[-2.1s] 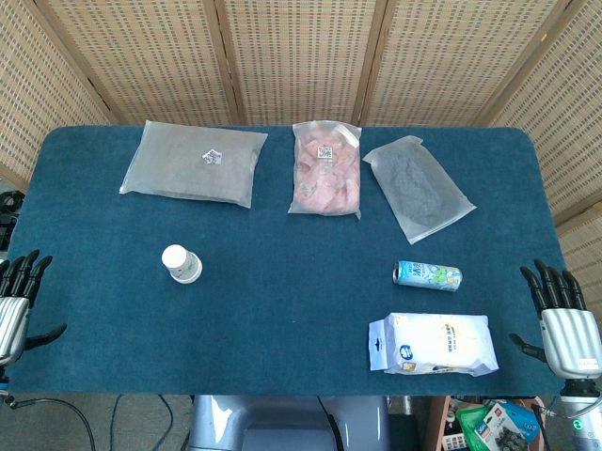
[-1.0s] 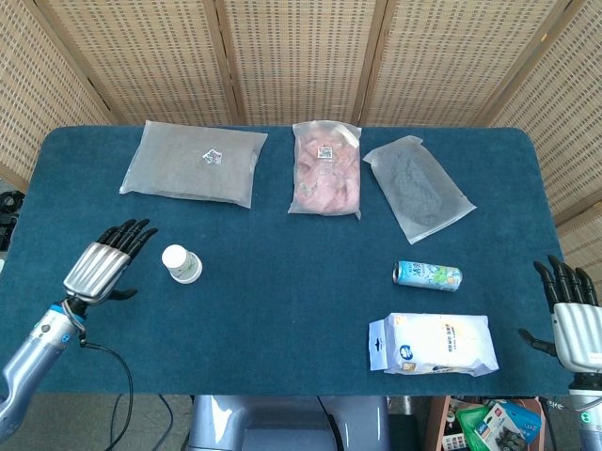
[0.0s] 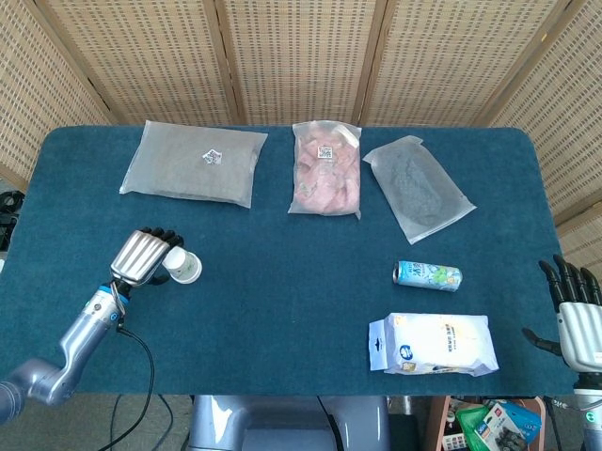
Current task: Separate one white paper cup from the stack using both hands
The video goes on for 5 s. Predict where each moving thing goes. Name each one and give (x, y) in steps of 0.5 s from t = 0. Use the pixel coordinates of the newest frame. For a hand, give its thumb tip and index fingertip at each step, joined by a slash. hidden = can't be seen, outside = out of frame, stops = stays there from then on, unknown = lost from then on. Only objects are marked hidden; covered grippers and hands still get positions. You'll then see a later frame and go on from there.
stack of white paper cups: (182, 264) (182, 263) (204, 248) (257, 223) (302, 229) (329, 238) (344, 244) (350, 245) (346, 242) stops
single white paper cup: (183, 266) (184, 264) (208, 249) (262, 224) (306, 230) (334, 239) (349, 245) (354, 247) (351, 244) stops
left robot hand: (170, 276)/(182, 241) (173, 273)/(182, 241) (193, 259)/(192, 230) (244, 236)/(240, 204) (287, 240)/(284, 207) (313, 248)/(311, 215) (328, 252)/(326, 219) (334, 254)/(331, 220) (332, 251)/(330, 217) stops
right robot hand: (523, 329)/(540, 261) (523, 329)/(540, 261) (510, 324)/(524, 256) (502, 287)/(506, 236) (477, 260)/(476, 216) (440, 249)/(430, 215) (407, 252)/(393, 225) (386, 258)/(373, 235) (383, 256)/(372, 236) (382, 254)/(375, 235) (380, 249)/(375, 232)

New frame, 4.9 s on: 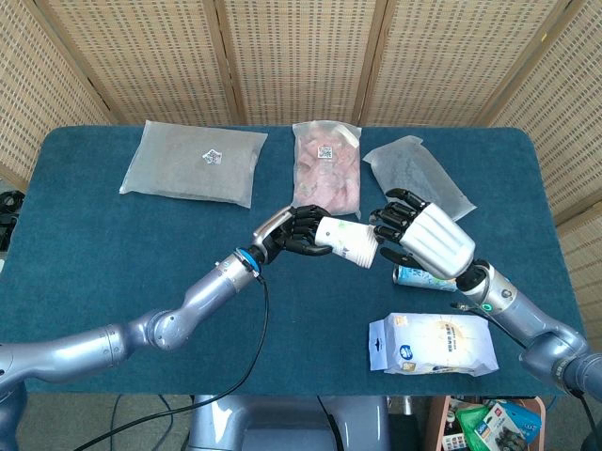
stack of white paper cups: (346, 241) (347, 241) (352, 242) (351, 241) (348, 240) (345, 236) (334, 230) (300, 224) (252, 224) (199, 238) (180, 250)
single white paper cup: (351, 242) (352, 243) (357, 244) (356, 243) (354, 241) (357, 241) (370, 241) (393, 239) (417, 242) (430, 245) (450, 240)
left robot hand: (332, 249)/(330, 216) (333, 250)/(330, 217) (338, 250)/(335, 216) (337, 249)/(334, 215) (335, 247)/(332, 214) (334, 246)/(331, 213) (322, 240)/(319, 208) (288, 234)/(286, 202) (240, 233)/(241, 200) (188, 247)/(194, 210) (157, 256)/(164, 199)
right robot hand: (380, 250)/(375, 233) (381, 244)/(376, 228) (379, 249)/(370, 233) (376, 250)/(365, 233) (374, 248)/(364, 232) (378, 246)/(367, 232) (393, 247)/(383, 234) (417, 248)/(409, 235) (437, 252)/(425, 237) (439, 257)/(419, 234) (449, 254)/(428, 214)

